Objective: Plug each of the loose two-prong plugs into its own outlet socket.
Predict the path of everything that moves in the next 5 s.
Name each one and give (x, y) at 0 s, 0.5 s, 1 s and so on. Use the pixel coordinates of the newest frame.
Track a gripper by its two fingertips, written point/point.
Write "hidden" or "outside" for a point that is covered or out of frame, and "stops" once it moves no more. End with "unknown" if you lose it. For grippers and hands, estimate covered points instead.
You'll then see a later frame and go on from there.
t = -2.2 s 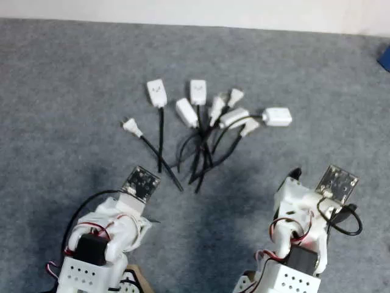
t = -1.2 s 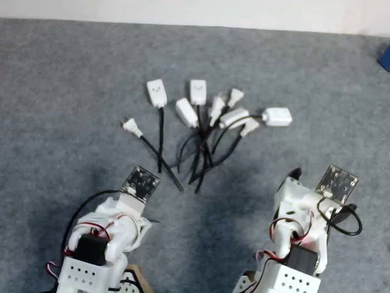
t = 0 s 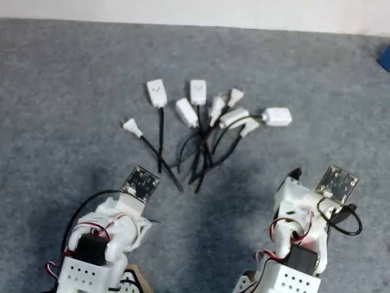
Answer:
left gripper: (122, 200)/(160, 222) (122, 200)/(160, 222) (122, 200)/(160, 222) (122, 200)/(160, 222) (122, 200)/(160, 222) (122, 200)/(160, 222) (122, 200)/(160, 222) (122, 200)/(160, 222) (111, 194)/(150, 212) (83, 178)/(126, 187) (55, 162)/(102, 163)
right gripper: (299, 169)/(356, 206) (299, 169)/(356, 206) (299, 169)/(356, 206) (299, 169)/(356, 206) (299, 169)/(356, 206) (299, 168)/(355, 206) (299, 168)/(355, 206) (299, 168)/(355, 206) (297, 168)/(357, 200) (293, 168)/(361, 187) (288, 168)/(364, 174)

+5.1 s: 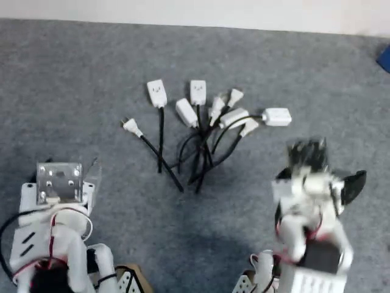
white socket with straight black cord: (159, 113) (159, 113) (159, 113) (159, 113) (159, 113) (159, 113) hidden hidden hidden (156, 112) (150, 111)
white two-outlet socket with black cord: (195, 129) (195, 129) (195, 129) (195, 129) (195, 129) (196, 128) (197, 127) (198, 126) (199, 125) (183, 116) (152, 108)
white socket with long black cord: (200, 117) (200, 117) (200, 117) (200, 117) (200, 117) (202, 117) (208, 116) (212, 116) (213, 116) (209, 115) (208, 114)
white plug with curved black cord: (232, 148) (232, 148) (232, 148) (232, 148) (232, 148) (232, 148) (232, 148) (232, 148) (232, 148) (226, 146) (224, 146)
left gripper: (50, 159)/(97, 158) (91, 125)/(119, 131) (131, 103)/(153, 108) (145, 101)/(169, 107) (152, 104)/(180, 112) (161, 106)/(190, 115) (173, 108)/(198, 116) (184, 109)/(206, 112) (188, 108)/(210, 106) (176, 99)/(192, 101) (145, 89)/(161, 92)
right gripper: (288, 168)/(365, 172) (270, 142)/(312, 145) (262, 152)/(294, 152) (262, 158)/(293, 158) (262, 161)/(293, 161) (261, 163)/(292, 163) (258, 163)/(290, 163) (255, 165)/(286, 164) (251, 167)/(282, 165) (257, 169)/(287, 168) (271, 173)/(301, 178)

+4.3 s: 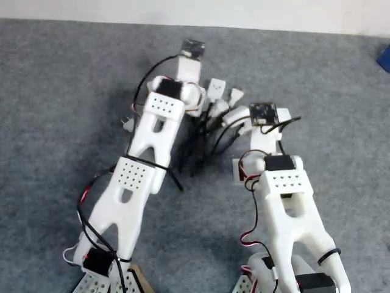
white socket with straight black cord: (158, 113) (152, 112) (149, 111) stops
white two-outlet socket with black cord: (195, 119) (165, 111) (155, 123) (177, 165) (195, 197) (198, 191) (199, 189) (199, 198) (199, 210) stops
left gripper: (188, 103)/(205, 105) (157, 93)/(174, 95) (153, 104)/(166, 110) (188, 148)/(194, 160) (217, 182)/(218, 200) (221, 178)/(223, 195) (223, 175)/(226, 192) (221, 182)/(222, 206) (213, 176)/(215, 209) (146, 136)/(168, 153) (109, 134)/(139, 142)
right gripper: (251, 167)/(282, 165) (266, 171)/(295, 174) (278, 178)/(306, 184) (286, 187)/(314, 196) (293, 195)/(320, 205) (295, 196)/(321, 206) (333, 201)/(355, 218) (355, 195)/(376, 215) (346, 180)/(368, 198) (307, 161)/(334, 171) (266, 142)/(292, 149)

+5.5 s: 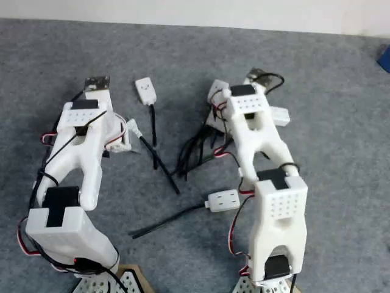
white socket with long black cord: (208, 114) (205, 112) (205, 112) (205, 112) (205, 112) (203, 110) stops
white plug with curved black cord: (223, 146) (222, 147) (224, 149) (222, 151) (231, 153) (252, 157) (270, 160) hidden (264, 196) (260, 195) (257, 197)
white socket with curved black cord: (258, 120) (253, 118) (254, 118) (255, 118) (251, 118) (240, 117) (232, 117) stops
white socket with curved black cord: (219, 127) (216, 125) (216, 125) (215, 124) (214, 123) stops
left gripper: (111, 145)/(140, 153) (111, 145)/(140, 153) (111, 145)/(140, 153) (111, 146)/(141, 153) (113, 148)/(143, 155) (117, 150)/(147, 158) (120, 153)/(151, 160) stops
right gripper: (232, 124)/(252, 136) (230, 122)/(249, 134) (239, 123)/(253, 135) (237, 125)/(249, 134) (238, 130)/(249, 135) (245, 138)/(255, 137) (253, 153)/(263, 146) (269, 189)/(279, 181) (249, 186)/(259, 178) (247, 185)/(256, 178) (244, 187)/(253, 180)

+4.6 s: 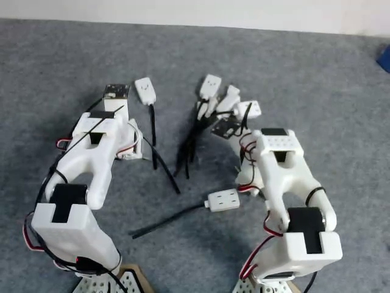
white plug with curved black cord: (260, 195) (257, 197) (253, 200) (253, 196) (253, 180) hidden hidden hidden hidden hidden hidden
left gripper: (120, 153)/(151, 160) (120, 153)/(151, 160) (120, 153)/(151, 160) (121, 147)/(152, 154) (121, 126)/(154, 132) (112, 139)/(142, 145) (115, 160)/(163, 169) (125, 168)/(178, 180) (121, 168)/(174, 179) (117, 166)/(172, 172) (111, 166)/(169, 168)
right gripper: (247, 185)/(256, 178) (243, 187)/(252, 180) (239, 190)/(248, 183) (239, 185)/(249, 178) (232, 165)/(244, 159) (195, 173)/(206, 165) (187, 177)/(197, 169) (182, 184)/(192, 175) (177, 186)/(187, 177) (187, 179)/(196, 170) (200, 173)/(206, 163)

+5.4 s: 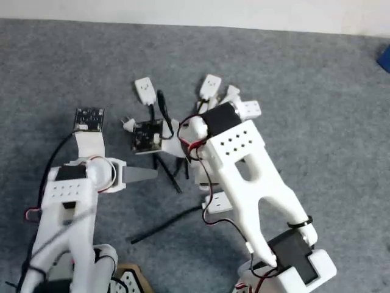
white plug with curved black cord: hidden (238, 168) (239, 171) (240, 171) (241, 171) (242, 173) (256, 178) (263, 172) (266, 173) hidden (204, 159)
left gripper: (105, 173)/(158, 174) (107, 175)/(156, 178) (107, 175)/(158, 180) (107, 175)/(158, 180) (107, 175)/(158, 180) (107, 175)/(158, 180) (107, 175)/(158, 180) (107, 175)/(158, 179) (106, 169)/(157, 172) (99, 151)/(152, 152) (84, 157)/(135, 154)
right gripper: (207, 174)/(210, 163) (216, 178)/(215, 167) (218, 180)/(216, 169) (219, 180)/(217, 169) (220, 180)/(218, 169) (221, 182)/(219, 171) (231, 187)/(228, 176) (238, 178)/(236, 167) (237, 172)/(238, 162) (211, 158)/(219, 150) (196, 140)/(207, 135)

